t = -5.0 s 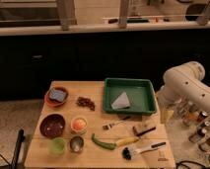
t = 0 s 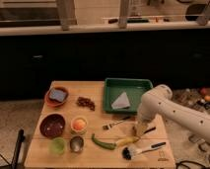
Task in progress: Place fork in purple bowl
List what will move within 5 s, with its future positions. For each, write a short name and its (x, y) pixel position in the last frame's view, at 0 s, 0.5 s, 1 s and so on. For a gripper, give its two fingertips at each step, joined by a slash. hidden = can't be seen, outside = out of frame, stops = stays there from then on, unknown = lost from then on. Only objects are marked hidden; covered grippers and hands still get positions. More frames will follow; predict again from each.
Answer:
robot's right gripper: (139, 135)/(138, 113) (138, 135)/(137, 113) (139, 138)/(134, 115) (134, 139)/(126, 117) (130, 138)/(119, 117) (126, 137)/(115, 117) (123, 136)/(112, 116) (121, 135)/(111, 115) (121, 133)/(112, 115) (122, 135)/(113, 116) (121, 133)/(114, 121)

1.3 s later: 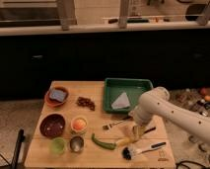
robot's right gripper: (136, 139)/(130, 116) (132, 139)/(122, 117) (128, 138)/(117, 117) (124, 136)/(114, 116) (122, 135)/(112, 116) (121, 134)/(111, 115) (122, 134)/(113, 116) (122, 135)/(113, 118) (119, 130)/(116, 123) (118, 127)/(118, 125) (118, 127)/(118, 126)

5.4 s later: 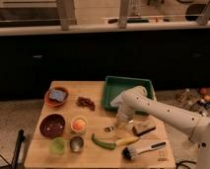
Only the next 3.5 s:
robot's right gripper: (119, 127)/(118, 126) (119, 128)/(118, 127) (118, 127)/(117, 126) (118, 126)/(117, 125) (118, 125)/(117, 124) (117, 121)/(116, 120) (116, 118)/(116, 117) (115, 115)/(113, 112)

